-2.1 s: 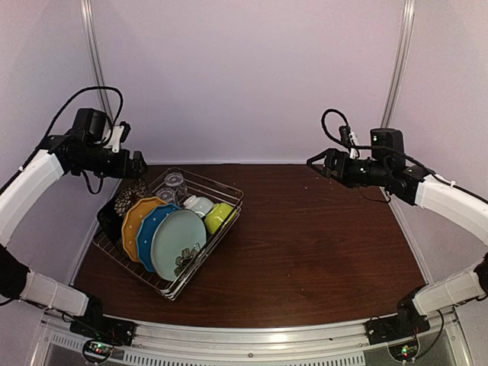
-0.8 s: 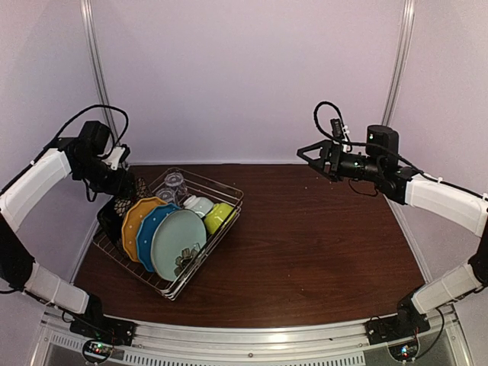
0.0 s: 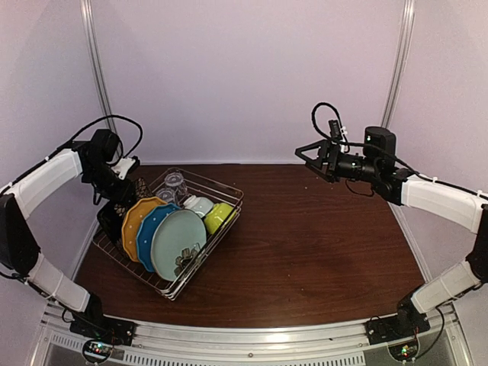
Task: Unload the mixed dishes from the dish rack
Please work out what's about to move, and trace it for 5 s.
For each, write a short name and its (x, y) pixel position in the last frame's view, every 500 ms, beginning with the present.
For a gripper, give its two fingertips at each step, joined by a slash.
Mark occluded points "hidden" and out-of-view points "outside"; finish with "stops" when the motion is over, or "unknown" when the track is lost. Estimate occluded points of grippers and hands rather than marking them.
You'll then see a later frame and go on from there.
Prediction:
black square floral plate: (127, 214) (127, 213) (127, 212) (126, 198) (122, 177) (118, 154) (144, 134) (189, 145) (226, 182) (241, 199) (242, 200)
left gripper: (134, 202)/(130, 198) (132, 200)/(130, 197) (131, 196)/(129, 194) (128, 181)/(126, 178) (123, 160)/(121, 158) (118, 138)/(116, 136) (135, 116)/(132, 115) (179, 125)/(177, 123) (222, 158)/(221, 156) (238, 175)/(238, 173) (240, 176)/(239, 174)
right gripper: (295, 153)/(299, 151) (294, 152)/(298, 151) (293, 152)/(297, 150) (293, 152)/(297, 150) (292, 151)/(296, 150) (291, 150)/(295, 149) (293, 144)/(298, 142) (291, 150)/(295, 148) (286, 175)/(291, 170) (278, 191)/(282, 185) (278, 199)/(280, 194)

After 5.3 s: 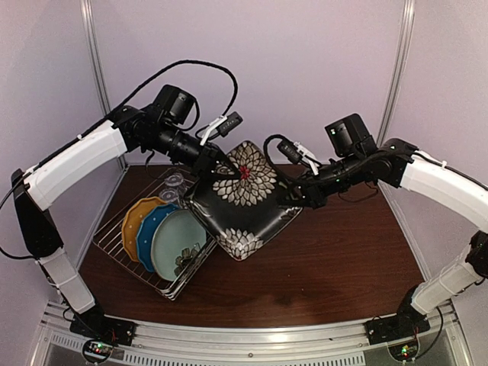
black square floral plate: (242, 201) (250, 206) (284, 179) (308, 166) (305, 181) (302, 190) (298, 192) (296, 191) (296, 192) (295, 192) (292, 192)
left gripper: (241, 177)/(240, 175) (242, 166)/(237, 159) (229, 150)/(225, 145) (223, 143)/(219, 140) (221, 151)/(217, 147) (219, 154)/(216, 151) (219, 158)/(216, 154) (220, 162)/(217, 159) stops
right gripper: (278, 204)/(279, 200) (282, 206)/(284, 203) (311, 187)/(313, 186) (332, 176)/(333, 175) (326, 189)/(327, 190) (321, 197)/(322, 198) (317, 198)/(319, 199) (315, 196)/(316, 198) (314, 196)/(315, 198) (312, 197)/(314, 200) (308, 197)/(310, 200)

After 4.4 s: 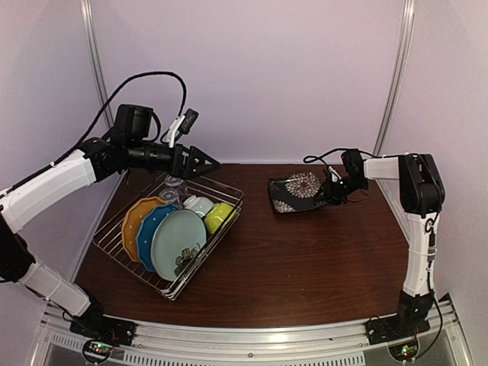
left gripper: (220, 165)/(217, 162) (220, 165)/(217, 162) (219, 165)/(216, 162) (217, 166)/(213, 162) (202, 166)/(195, 162) (164, 170)/(153, 167) (148, 194)/(138, 191) (145, 213)/(137, 208) (145, 219)/(140, 216) (145, 221)/(142, 219) (146, 217)/(143, 215)
right gripper: (313, 197)/(315, 200) (310, 197)/(311, 199) (305, 198)/(307, 201) (302, 198)/(305, 202) (306, 191)/(311, 198) (312, 174)/(319, 177) (305, 167)/(312, 168) (301, 167)/(307, 167) stops

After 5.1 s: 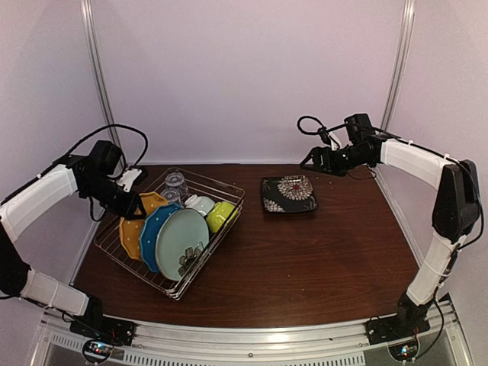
yellow polka-dot plate: (146, 226) (141, 217) (134, 197) (137, 170) (169, 147) (211, 148) (227, 146) (230, 140) (233, 138) (233, 141) (240, 144)
left gripper: (146, 217)/(143, 214) (140, 207)/(137, 204) (133, 186)/(130, 184) (133, 160)/(131, 158) (162, 137)/(160, 135) (202, 138)/(201, 135) (217, 135)/(216, 133) (219, 130)/(218, 128) (220, 126)/(219, 124) (220, 126)/(219, 124) (222, 122)/(217, 121)
right gripper: (300, 165)/(306, 165) (300, 162)/(306, 162) (301, 158)/(307, 156) (299, 152)/(304, 150) (277, 149)/(281, 146) (264, 150)/(268, 148) (257, 149)/(260, 148) (258, 145)/(260, 144) (259, 143)/(261, 141) (259, 145)/(260, 144) (265, 149)/(267, 147)

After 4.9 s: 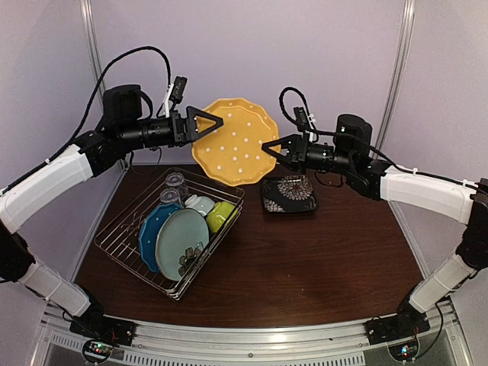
yellow polka-dot plate: (236, 142) (264, 154) (291, 169) (290, 176) (289, 181) (289, 183) (288, 184) (288, 186) (289, 188) stops
left gripper: (223, 122)/(219, 121) (212, 120)/(208, 119) (202, 117)/(198, 117) (201, 118)/(197, 117) (200, 117)/(196, 117) stops
right gripper: (262, 147)/(263, 146) (287, 159)/(288, 159) (310, 173)/(311, 174) (307, 180)/(308, 181) (305, 186)/(306, 187) (304, 188)/(305, 190) (302, 188)/(304, 191) (301, 188)/(304, 193) (302, 185)/(307, 193) (308, 179)/(314, 185) (311, 180)/(317, 184)

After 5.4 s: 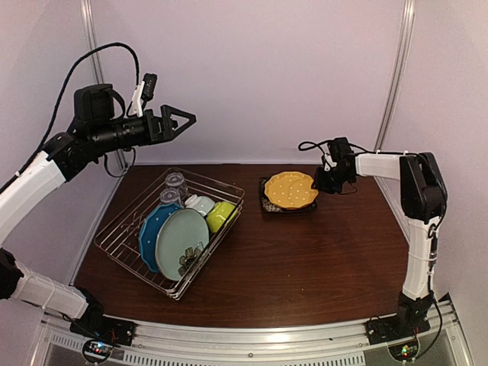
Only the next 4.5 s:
blue polka-dot plate: (163, 237) (163, 237) (163, 237) (163, 237) (163, 237) (163, 237) (163, 237) (163, 237) (158, 229) (148, 208)
left gripper: (197, 119)/(192, 118) (196, 121)/(191, 120) (189, 126)/(183, 125) (170, 148)/(159, 146) (158, 194)/(146, 191) (158, 221)/(150, 215) (159, 228)/(154, 223) (157, 228)/(155, 225) (156, 218)/(154, 215) (145, 194)/(143, 192)
right gripper: (311, 187)/(316, 189) (308, 188)/(313, 191) (306, 180)/(312, 183) (313, 158)/(321, 160) (329, 153)/(340, 153) (341, 154)/(352, 153) (343, 153)/(353, 152) (339, 155)/(348, 154) (337, 156)/(346, 155) (333, 157)/(343, 156)

